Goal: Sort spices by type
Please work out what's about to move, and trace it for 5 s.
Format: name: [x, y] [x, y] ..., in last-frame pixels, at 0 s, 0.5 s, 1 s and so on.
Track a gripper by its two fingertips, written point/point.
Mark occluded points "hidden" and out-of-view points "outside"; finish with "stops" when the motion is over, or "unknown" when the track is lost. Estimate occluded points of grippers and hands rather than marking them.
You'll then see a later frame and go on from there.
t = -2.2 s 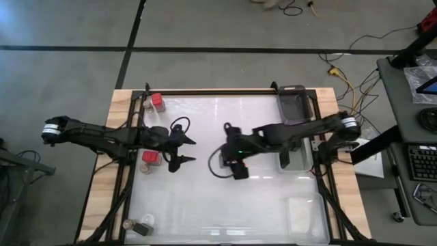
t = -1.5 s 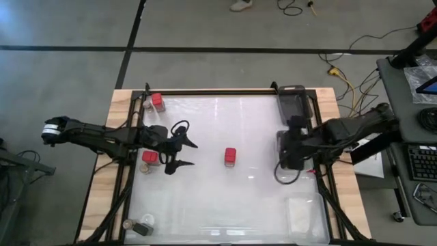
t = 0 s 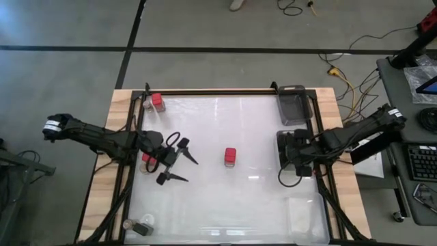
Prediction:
robot's left gripper: [198, 165]/[189, 181] [197, 167]/[188, 182] [198, 168]/[189, 183] [199, 168]/[190, 183] [199, 168]/[190, 183] [199, 168]/[190, 183] [199, 169]/[189, 184] [198, 169]/[189, 184] [204, 168]/[202, 179] [190, 189]/[194, 201] [158, 209]/[169, 219]
robot's right gripper: [292, 161]/[292, 150] [293, 163]/[292, 151] [292, 164]/[292, 152] [291, 165]/[291, 151] [302, 164]/[301, 149] [302, 161]/[302, 153] [299, 159]/[298, 154] [304, 158]/[304, 153] [265, 139]/[267, 129] [247, 161]/[247, 147] [251, 186]/[248, 170]

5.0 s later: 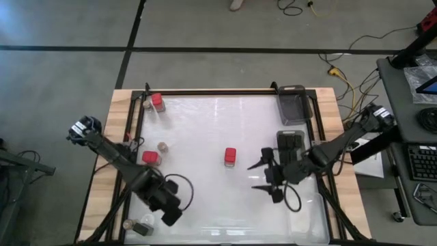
robot's left gripper: [158, 209]/[169, 219] [135, 221]/[150, 229] [135, 225]/[150, 233] [133, 225]/[150, 233] [133, 225]/[149, 234] [127, 223]/[143, 232] [129, 223]/[141, 231] [135, 221]/[146, 229] [160, 186]/[166, 197] [182, 160]/[186, 171] [197, 158]/[199, 170]
robot's right gripper: [251, 186]/[248, 170] [254, 193]/[248, 175] [264, 198]/[258, 180] [265, 199]/[259, 181] [267, 201]/[261, 182] [269, 204]/[263, 185] [269, 204]/[263, 185] [268, 204]/[262, 185] [257, 194]/[252, 175] [247, 173]/[245, 155] [247, 171]/[245, 153]

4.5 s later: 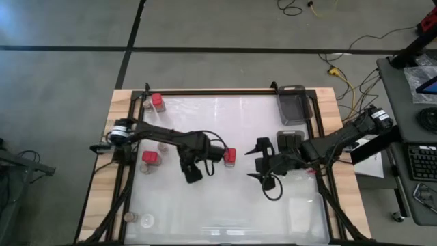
robot's left gripper: [182, 160]/[186, 171] [197, 158]/[199, 170] [207, 157]/[208, 169] [204, 161]/[206, 172] [204, 158]/[205, 170] [201, 152]/[201, 163] [195, 138]/[194, 149] [197, 141]/[196, 153] [198, 140]/[197, 154] [188, 136]/[188, 151] [189, 140]/[189, 152]
robot's right gripper: [247, 173]/[245, 155] [247, 171]/[245, 153] [253, 170]/[252, 152] [255, 172]/[254, 154] [254, 172]/[254, 154] [254, 171]/[254, 153] [250, 163]/[253, 145] [244, 160]/[247, 143] [244, 160]/[247, 142] [244, 164]/[246, 146] [242, 163]/[245, 145]

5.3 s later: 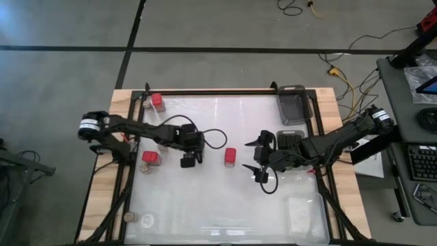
black-capped spice jar: [200, 150] [204, 149] [208, 149] [211, 149] [212, 149] [212, 150] [212, 150] [212, 150] [212, 150] [211, 151] [225, 149]
robot's left gripper: [195, 142]/[195, 153] [204, 143]/[204, 153] [206, 142]/[207, 152] [198, 138]/[200, 147] [186, 135]/[189, 144] [186, 134]/[189, 143] [186, 135]/[189, 143] [186, 135]/[190, 143] [187, 134]/[190, 143] [189, 142]/[190, 151] [186, 146]/[183, 157]
robot's right gripper: [242, 163]/[245, 145] [243, 164]/[245, 146] [243, 167]/[243, 149] [226, 163]/[224, 146] [210, 155]/[207, 140] [209, 153]/[205, 139] [212, 154]/[206, 140] [212, 153]/[206, 139] [210, 153]/[205, 140] [211, 154]/[206, 144] [226, 150]/[221, 138]

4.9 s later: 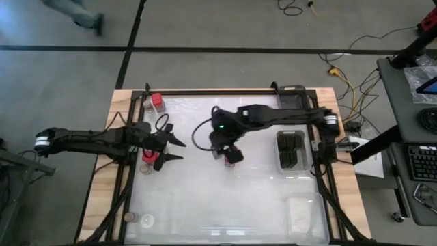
black-capped spice jar: [216, 151] [259, 140] [300, 141] [303, 148] [303, 152] hidden hidden hidden hidden hidden hidden
robot's left gripper: [186, 147]/[183, 158] [188, 140]/[187, 150] [195, 137]/[194, 148] [202, 137]/[201, 148] [202, 137]/[201, 148] [202, 137]/[201, 148] [202, 138]/[202, 148] [202, 138]/[202, 149] [202, 138]/[201, 149] [202, 138]/[201, 149] [201, 143]/[200, 153]
robot's right gripper: [219, 153]/[214, 142] [260, 142]/[258, 129] [301, 143]/[300, 130] [305, 153]/[305, 141] [302, 156]/[301, 146] [299, 158]/[299, 147] [299, 161]/[299, 150] [298, 162]/[298, 151] [299, 163]/[299, 151] [298, 163]/[298, 149] [285, 154]/[285, 138]

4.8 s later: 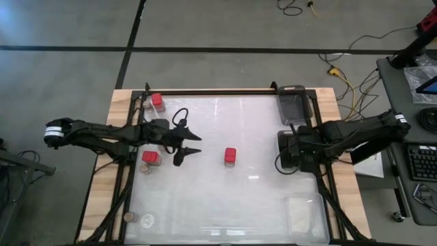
red-capped spice jar: [230, 157] [230, 157] [230, 157] [230, 157] [230, 157] [230, 157] [230, 157] [230, 158] [230, 159] [230, 163] [230, 166]
robot's left gripper: [201, 140]/[201, 151] [201, 144]/[200, 153] [194, 151]/[191, 161] [192, 153]/[189, 163] [192, 154]/[190, 163] [187, 154]/[184, 164] stops
robot's right gripper: [297, 162]/[296, 147] [254, 156]/[254, 139] [232, 163]/[232, 147] [227, 162]/[229, 146] [227, 162]/[228, 147] [228, 162]/[229, 147] [227, 163]/[228, 148] [227, 163]/[228, 149] [227, 163]/[228, 150] [225, 162]/[226, 149] [233, 177]/[231, 163]

